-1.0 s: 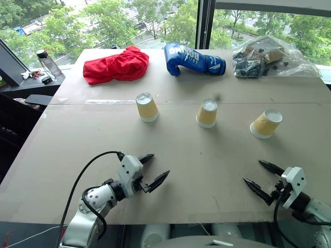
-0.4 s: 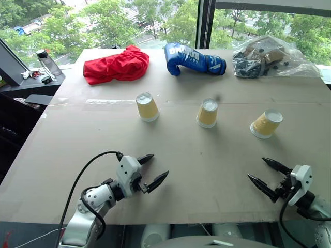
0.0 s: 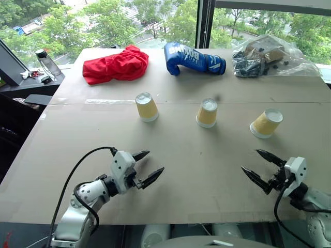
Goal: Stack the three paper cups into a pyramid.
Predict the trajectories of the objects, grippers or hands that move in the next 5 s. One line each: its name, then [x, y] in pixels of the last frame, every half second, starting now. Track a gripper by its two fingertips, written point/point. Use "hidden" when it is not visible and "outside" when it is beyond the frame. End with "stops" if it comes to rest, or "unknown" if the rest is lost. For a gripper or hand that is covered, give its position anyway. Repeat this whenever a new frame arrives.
yellow paper cup: [207, 114] [207, 114] [204, 113] [205, 123] [205, 133] stops
yellow paper cup: [266, 124] [268, 124] [264, 122] [265, 122] [266, 122] [266, 122] [266, 122] [252, 132] [230, 138] [229, 135] [229, 135]
left gripper: [150, 151]/[164, 167] [144, 128]/[157, 146] [143, 127]/[155, 148] [157, 125]/[166, 149] [174, 122]/[178, 150] [180, 118]/[185, 145] [177, 123]/[184, 150] [176, 122]/[182, 149] [174, 126]/[179, 152] [173, 123]/[180, 149] [149, 102]/[167, 116]
right gripper: [256, 150]/[241, 166] [221, 105]/[204, 119] [210, 100]/[195, 108] [226, 103]/[208, 117] [245, 105]/[224, 124] [280, 107]/[253, 114] [284, 111]/[260, 114] [264, 119]/[247, 125] [238, 123]/[222, 133] [235, 120]/[217, 134] [255, 125]/[239, 144]

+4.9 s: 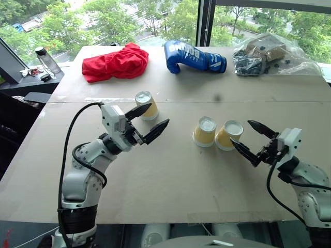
yellow paper cup: [147, 106] [147, 106] [149, 105] [151, 103] [151, 102] [200, 91] [231, 106] [231, 112] [227, 116] [225, 116] [221, 116]
left gripper: [152, 103]/[169, 119] [137, 97]/[157, 106] [139, 95]/[159, 104] [139, 93]/[158, 101] [142, 93]/[159, 98] [196, 83]/[210, 91] [229, 93]/[242, 109] [230, 98]/[242, 117] [227, 90]/[237, 114] [212, 73]/[224, 97] [179, 88]/[191, 107]
right gripper: [247, 120]/[230, 138] [285, 145]/[277, 168] [303, 138]/[300, 167] [306, 136]/[304, 166] stops

